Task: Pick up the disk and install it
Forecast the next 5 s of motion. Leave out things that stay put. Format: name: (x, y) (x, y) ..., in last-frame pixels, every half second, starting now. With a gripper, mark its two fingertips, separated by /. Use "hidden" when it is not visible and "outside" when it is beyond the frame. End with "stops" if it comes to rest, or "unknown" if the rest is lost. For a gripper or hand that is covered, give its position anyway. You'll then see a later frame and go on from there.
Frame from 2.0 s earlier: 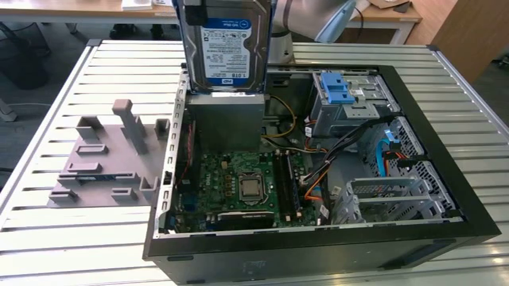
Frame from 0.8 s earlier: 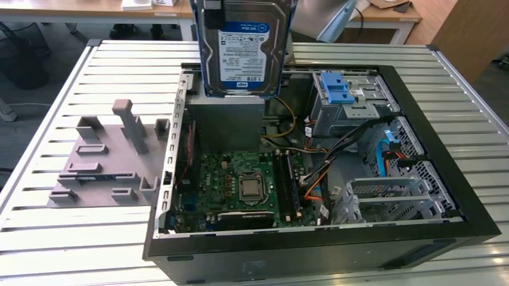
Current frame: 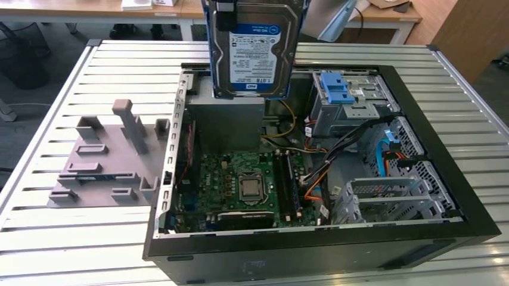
hard disk in blue caddy: (254, 47) (261, 49) (268, 50) (275, 52) (282, 55) (288, 57) (292, 58) (294, 59) (295, 60) (297, 61) (298, 63)
gripper: (226, 19)/(226, 31) (232, 20)/(232, 32) (239, 21)/(239, 34) (245, 23)/(246, 36) (250, 26)/(251, 39) (257, 28)/(259, 41) (267, 29)/(269, 42) (268, 29)/(270, 42) stops

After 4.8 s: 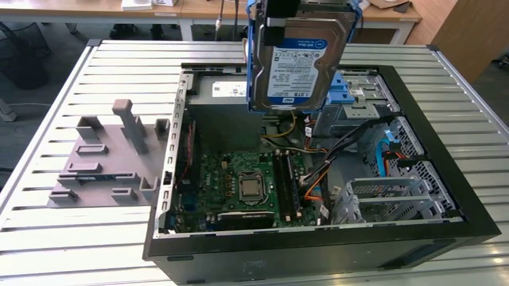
hard disk in blue caddy: (297, 61) (299, 65) (301, 69) (303, 73) (307, 76) (310, 80) (313, 84) (314, 85) stops
gripper: (269, 31)/(271, 44) (270, 35)/(272, 48) (271, 39)/(273, 53) (273, 40)/(276, 55) (281, 42)/(284, 56) (283, 46)/(286, 61) (284, 50)/(287, 66) (285, 55)/(288, 71) stops

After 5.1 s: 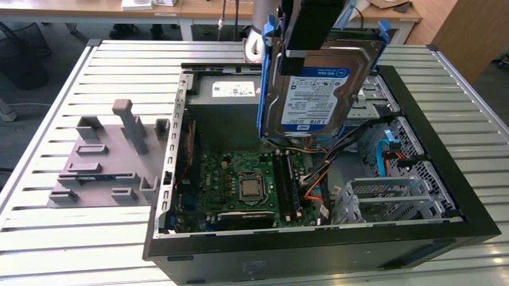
hard disk in blue caddy: (316, 88) (319, 96) (327, 101) (337, 105) (342, 113) (349, 119) (357, 124) (365, 128) (370, 135) (376, 139) (382, 140)
gripper: (285, 56)/(288, 72) (287, 62)/(290, 78) (293, 67)/(297, 85) (305, 71)/(310, 88) (311, 78)/(316, 96) (316, 86)/(321, 104) (325, 90)/(331, 109) (335, 94)/(341, 112) (339, 101)/(345, 120) (344, 106)/(351, 126) (351, 108)/(358, 128)

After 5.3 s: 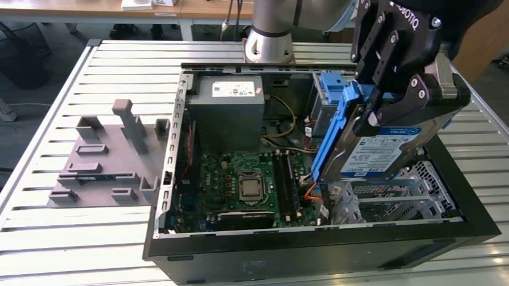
hard disk in blue caddy: (385, 141) (388, 142) (392, 143) (396, 145) (401, 146) (406, 148) (408, 149) (409, 149) (409, 149) (411, 150) (416, 151)
gripper: (354, 110)/(361, 130) (360, 112)/(368, 132) (360, 112)/(368, 132) (365, 113)/(373, 132) (372, 114)/(381, 133) (378, 117)/(387, 136) (382, 119)/(391, 138) (382, 119)/(391, 138) (382, 119)/(391, 138) (383, 119)/(392, 138) (388, 120)/(398, 139)

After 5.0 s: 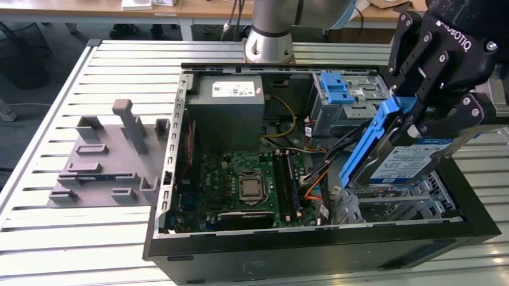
hard disk in blue caddy: (416, 151) (420, 152) (423, 154) (424, 155) (425, 157) (424, 158) (424, 160) (422, 162) (420, 164) (418, 166) (416, 168)
gripper: (388, 120)/(398, 139) (394, 121)/(404, 141) (398, 123)/(408, 142) (399, 125)/(408, 144) (401, 127)/(411, 146) (403, 129)/(412, 148) (402, 130)/(412, 149) (401, 132)/(411, 151) (400, 134)/(410, 153) (399, 136)/(408, 155) (398, 138)/(407, 157)

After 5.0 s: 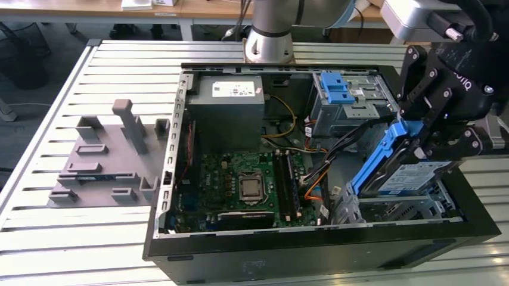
hard disk in blue caddy: (416, 168) (414, 170) (412, 172) (411, 173) (411, 173) (409, 175) (408, 176) (407, 177) (406, 178) (404, 180) (403, 182)
gripper: (398, 138)/(407, 157) (396, 141)/(405, 160) (395, 144)/(403, 162) (394, 145)/(403, 164) (394, 145)/(402, 164) (393, 146)/(401, 165) (392, 148)/(400, 166) (391, 149)/(399, 167) (390, 150)/(398, 169) (389, 152)/(397, 170) (388, 154)/(395, 172)

